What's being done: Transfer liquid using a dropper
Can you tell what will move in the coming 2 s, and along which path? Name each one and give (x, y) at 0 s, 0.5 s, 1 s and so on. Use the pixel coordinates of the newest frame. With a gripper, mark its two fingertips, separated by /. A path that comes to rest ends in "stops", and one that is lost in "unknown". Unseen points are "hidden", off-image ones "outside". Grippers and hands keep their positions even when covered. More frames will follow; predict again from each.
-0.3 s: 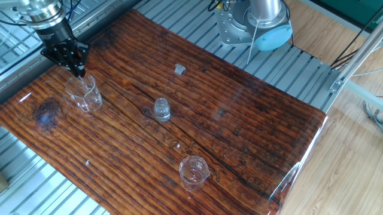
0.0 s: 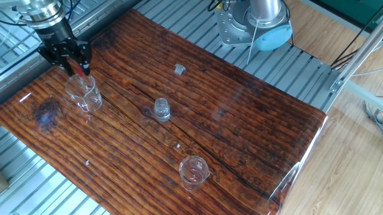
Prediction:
gripper: (89, 73)/(72, 74) (84, 69)/(65, 70) (85, 67)/(66, 66) (95, 71)/(92, 71) (102, 79)/(100, 79)

